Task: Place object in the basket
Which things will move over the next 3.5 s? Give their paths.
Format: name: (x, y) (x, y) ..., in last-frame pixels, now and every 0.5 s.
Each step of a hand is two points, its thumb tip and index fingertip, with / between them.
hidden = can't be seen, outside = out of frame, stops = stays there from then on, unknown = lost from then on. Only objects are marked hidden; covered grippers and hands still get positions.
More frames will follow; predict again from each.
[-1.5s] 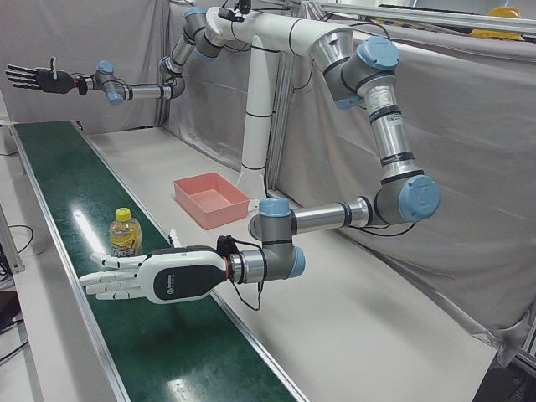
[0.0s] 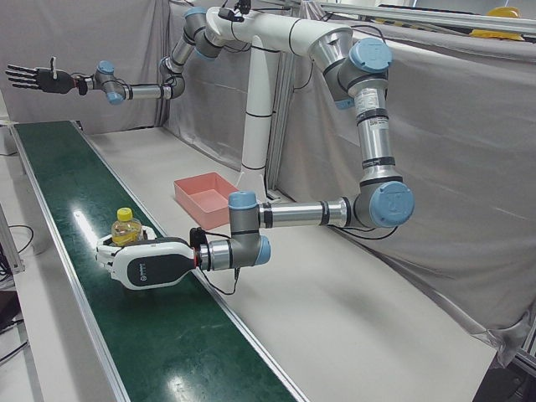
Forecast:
yellow-capped drink bottle: (128, 244) (148, 201) (169, 161) (196, 155) (205, 162) (212, 170) (207, 181) (200, 191)
right robot hand: (143, 227)/(108, 238) (162, 188)/(131, 193) (182, 151)/(155, 151) (207, 149)/(185, 148) (216, 157)/(189, 157) (222, 165)/(189, 167) (227, 166)/(186, 169) (230, 162)/(183, 166)

